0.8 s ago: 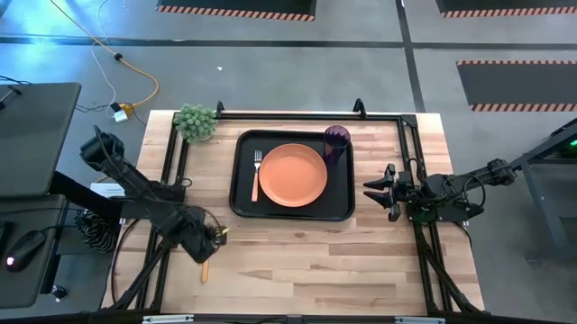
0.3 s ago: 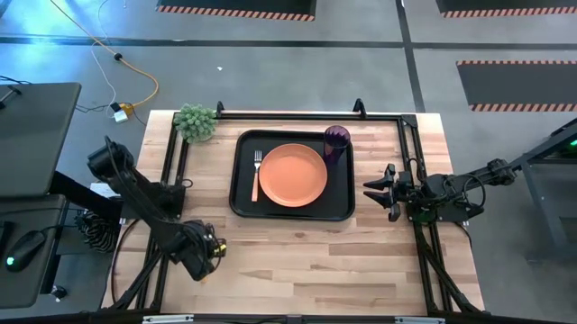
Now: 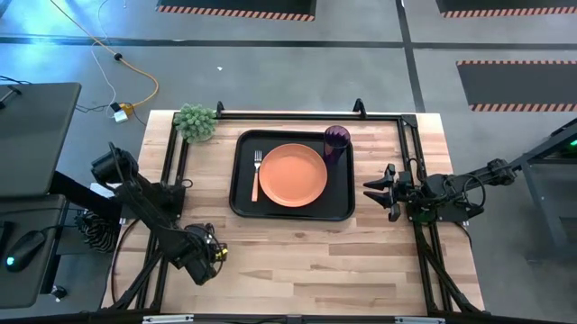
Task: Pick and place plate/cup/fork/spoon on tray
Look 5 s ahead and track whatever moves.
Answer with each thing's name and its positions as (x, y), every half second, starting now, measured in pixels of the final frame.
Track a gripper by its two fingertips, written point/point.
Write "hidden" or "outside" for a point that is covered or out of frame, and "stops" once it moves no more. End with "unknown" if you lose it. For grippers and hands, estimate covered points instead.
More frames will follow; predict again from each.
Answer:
robot's left gripper: (201, 255)/(210, 255) (205, 256)/(209, 256) (204, 252)/(207, 252) (208, 230)/(211, 231) (233, 198)/(235, 198) (243, 178)/(246, 178) stops

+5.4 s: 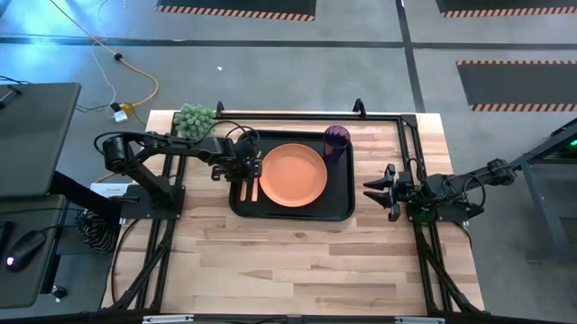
robot's left gripper: (244, 179)/(247, 179) (243, 180)/(248, 179) (248, 171)/(253, 171) (252, 169)/(253, 174) (230, 195)/(228, 201) (229, 196)/(226, 203) (228, 189)/(226, 197) stops

